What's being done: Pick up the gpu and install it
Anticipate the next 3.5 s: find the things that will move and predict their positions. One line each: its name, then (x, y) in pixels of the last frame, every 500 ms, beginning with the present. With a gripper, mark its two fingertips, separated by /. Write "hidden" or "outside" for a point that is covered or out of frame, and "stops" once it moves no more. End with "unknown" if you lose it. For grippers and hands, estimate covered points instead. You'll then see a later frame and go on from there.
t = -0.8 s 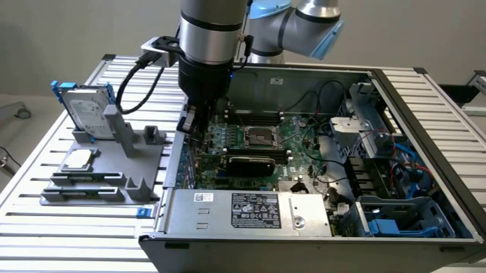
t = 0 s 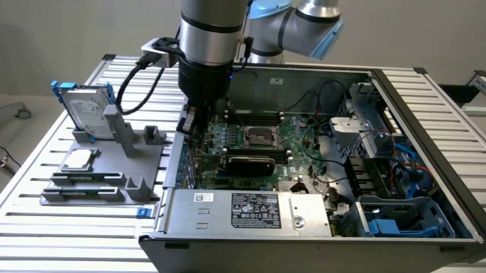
gripper: (196, 145)/(196, 145) (196, 146)/(196, 146) (196, 146)/(196, 146) (196, 140)/(196, 140) (200, 138)/(200, 138) (207, 138)/(207, 139) (214, 139)/(214, 139) (223, 139)/(223, 139)

